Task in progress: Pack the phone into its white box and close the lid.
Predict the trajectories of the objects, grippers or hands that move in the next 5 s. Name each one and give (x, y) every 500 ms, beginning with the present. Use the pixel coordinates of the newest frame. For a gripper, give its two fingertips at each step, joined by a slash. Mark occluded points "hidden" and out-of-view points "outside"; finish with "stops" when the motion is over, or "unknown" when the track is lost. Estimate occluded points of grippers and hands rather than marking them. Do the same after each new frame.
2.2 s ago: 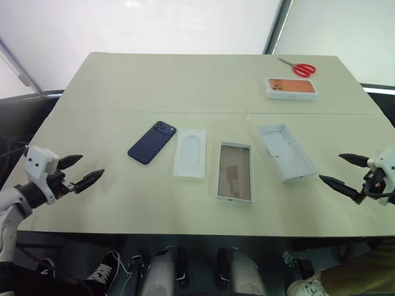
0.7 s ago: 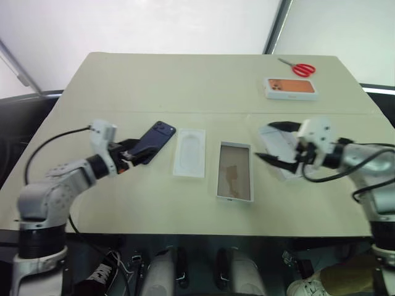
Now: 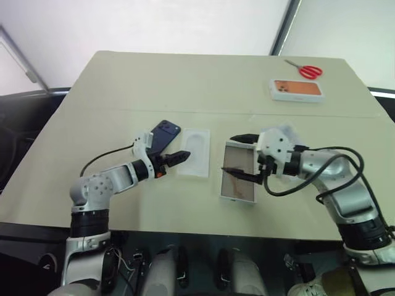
white insert tray: (194, 153) (198, 152) (199, 148) (195, 141) (195, 124) (201, 123) (211, 133) (219, 142) (219, 146) (217, 147) (215, 147)
white box base with brown interior: (239, 173) (239, 173) (239, 173) (239, 173) (227, 160) (221, 152) (220, 149) (220, 149) (219, 149) (217, 149) (215, 149)
left gripper: (187, 155)/(191, 153) (190, 156)/(193, 153) (189, 155)/(191, 154) (183, 150)/(184, 149) (183, 134)/(184, 133) (189, 133)/(190, 131) (198, 142)/(199, 141) (206, 147)/(207, 145) (202, 142)/(206, 138) (183, 136)/(194, 136) (169, 133)/(184, 134)
right gripper: (230, 139)/(221, 168) (230, 136)/(221, 165) (232, 147)/(225, 176) (235, 178)/(232, 207) (224, 179)/(222, 189) (231, 167)/(228, 179) (249, 152)/(243, 175) (257, 141)/(247, 162) (246, 123)/(234, 143) (224, 131)/(219, 140) (208, 138)/(207, 140)

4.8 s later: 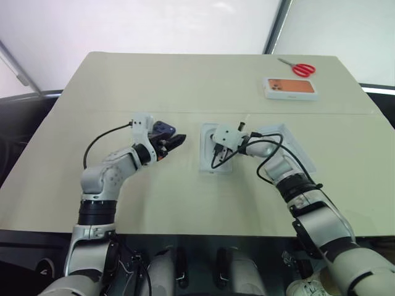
dark blue phone: (151, 142) (151, 142) (151, 142) (151, 142) (154, 145) (157, 147) (160, 148) (161, 147) (160, 145) (160, 145) (159, 139)
white insert tray: (215, 147) (215, 147) (214, 147) (214, 147) (213, 147) (213, 147) (213, 147) (212, 148) (209, 148) stops
white box base with brown interior: (215, 149) (215, 149) (214, 149) (214, 149) (213, 149) (213, 149) (213, 149) (212, 149) (209, 149) stops
left gripper: (172, 133)/(186, 135) (161, 131)/(175, 132) (148, 127)/(161, 128) (134, 123)/(147, 123) (136, 136)/(147, 135) (145, 144)/(154, 142) (153, 150)/(161, 148) (162, 154)/(172, 151) (161, 154)/(166, 151) (160, 154)/(162, 152) (162, 148)/(164, 146)
right gripper: (211, 136)/(210, 138) (203, 137)/(202, 138) (195, 135)/(193, 136) (186, 133)/(185, 134) (181, 140)/(180, 142) (178, 147)/(177, 149) (176, 151)/(174, 153) (174, 151)/(173, 154) (173, 151)/(172, 154) (173, 152)/(172, 154) (186, 155)/(185, 163)

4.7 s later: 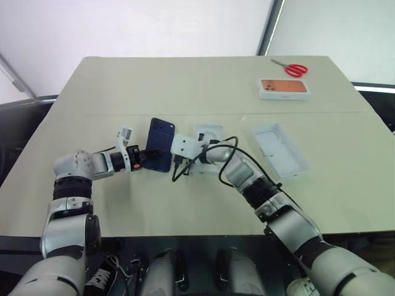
dark blue phone: (159, 145) (160, 135) (161, 129) (161, 131) (162, 132) (162, 132) (167, 133) (191, 136) (205, 150) (215, 158) (220, 160)
white insert tray: (207, 148) (206, 148) (206, 147) (208, 148) (209, 148) (212, 155) (215, 162) (217, 162) stops
white box base with brown interior: (207, 149) (206, 149) (206, 149) (208, 149) (209, 149) (212, 156) (215, 163) (217, 163) stops
white box lid with blue phone picture: (280, 151) (279, 150) (280, 150) (283, 151) (286, 152) (286, 152) (287, 152) (290, 153) stops
left gripper: (160, 155)/(162, 152) (163, 144)/(165, 141) (165, 138)/(167, 135) (166, 139)/(168, 137) (167, 141)/(168, 138) (166, 141)/(168, 139) (172, 142)/(174, 140) (196, 146)/(198, 144) (211, 155)/(212, 153) (213, 160)/(218, 156) (201, 157)/(208, 152)
right gripper: (174, 151)/(173, 154) (194, 158)/(193, 169) (207, 163)/(205, 178) (206, 164)/(205, 175) (206, 165)/(205, 173) (209, 172)/(207, 184) (212, 170)/(209, 188) (235, 142)/(229, 158) (251, 141)/(244, 157) (249, 140)/(241, 156) (246, 139)/(238, 155)

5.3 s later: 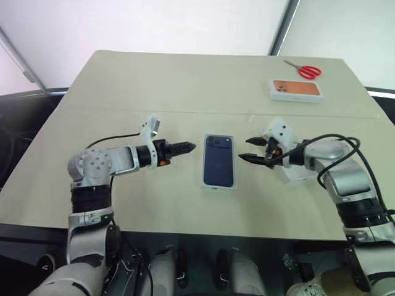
dark blue phone: (218, 161) (229, 160) (241, 159) (246, 159) stops
white box base with brown interior: (219, 163) (229, 162) (241, 161) (246, 160) stops
white box lid with blue phone picture: (292, 154) (294, 154) (295, 155) (295, 154) (296, 154) (297, 155) (306, 166) (308, 168) stops
left gripper: (189, 149)/(196, 146) (200, 156)/(204, 153) (221, 157)/(223, 155) (226, 157)/(228, 155) (216, 146)/(218, 145) (204, 131)/(206, 130) (207, 135)/(209, 133) (203, 134)/(205, 133) (191, 128)/(195, 134) (193, 127)/(199, 146) (194, 125)/(201, 151)
right gripper: (245, 141)/(238, 155) (250, 149)/(248, 155) (260, 152)/(259, 155) (263, 152)/(263, 155) (282, 158)/(281, 160) (314, 166)/(312, 168) (321, 182)/(320, 184) (303, 165)/(300, 170) (293, 141)/(281, 152) (297, 157)/(278, 163) (299, 167)/(278, 170)

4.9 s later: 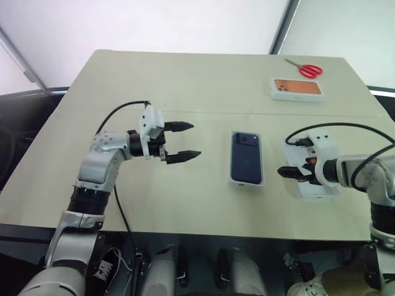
white box lid with blue phone picture: (310, 168) (309, 168) (296, 145) (226, 111) (215, 142) (222, 150) (235, 152) (242, 157) (244, 158) (246, 157) (248, 156)
left gripper: (194, 126)/(201, 152) (193, 122)/(202, 148) (191, 121)/(202, 145) (183, 117)/(199, 133) (194, 126)/(198, 130) (207, 136)/(209, 137) (222, 145)/(224, 146) (230, 147)/(231, 149) (214, 151)/(216, 152) (224, 152)/(225, 154) (227, 148)/(229, 149)
right gripper: (301, 166)/(277, 171) (289, 170)/(282, 169) (278, 143)/(276, 143) (222, 110)/(219, 107) (211, 140)/(208, 137) (236, 137)/(227, 137) (269, 127)/(254, 129) (280, 135)/(270, 144) (265, 144)/(263, 145) (263, 147)/(262, 149) (267, 147)/(266, 149)

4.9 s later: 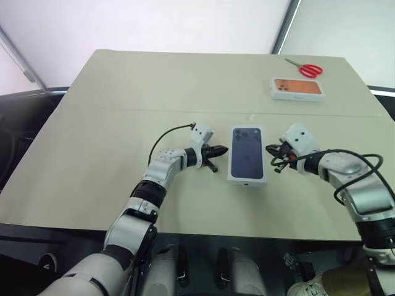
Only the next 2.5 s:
left gripper: (227, 148)/(228, 149) (229, 147)/(230, 149) (236, 141)/(238, 143) (238, 147)/(240, 149) (218, 153)/(223, 159) (181, 133)/(194, 149)
right gripper: (267, 147)/(265, 148) (268, 149)/(266, 151) (261, 142)/(260, 144) (255, 149)/(253, 151) (258, 158)/(251, 164) (269, 138)/(252, 155)

